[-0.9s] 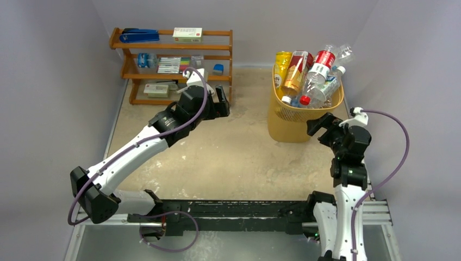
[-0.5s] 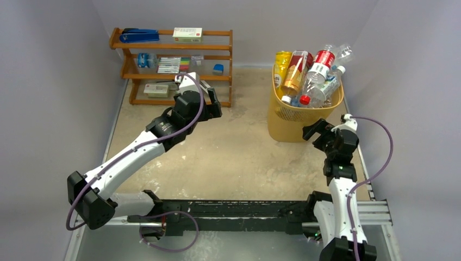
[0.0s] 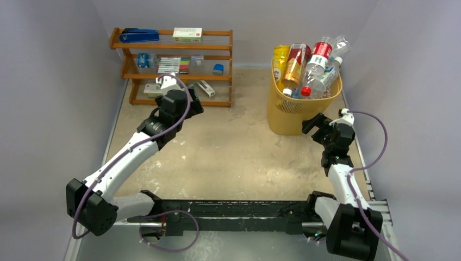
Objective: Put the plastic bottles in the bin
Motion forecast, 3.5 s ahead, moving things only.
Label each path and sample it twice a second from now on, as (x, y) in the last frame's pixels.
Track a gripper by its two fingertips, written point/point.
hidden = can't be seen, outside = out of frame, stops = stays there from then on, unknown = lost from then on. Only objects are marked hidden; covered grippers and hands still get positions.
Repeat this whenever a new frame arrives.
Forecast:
yellow bin filled with bottles: (303, 96) (300, 92) (300, 90) stops
robot's left gripper: (178, 107)/(198, 101) (159, 116)/(177, 108) (148, 124)/(166, 117) (147, 130)/(165, 124) (144, 126)/(163, 121) stops
robot's right gripper: (304, 121)/(320, 130) (295, 121)/(312, 128) (292, 119)/(309, 125) (318, 113)/(339, 122) (318, 112)/(339, 120) (314, 111)/(336, 116) stops

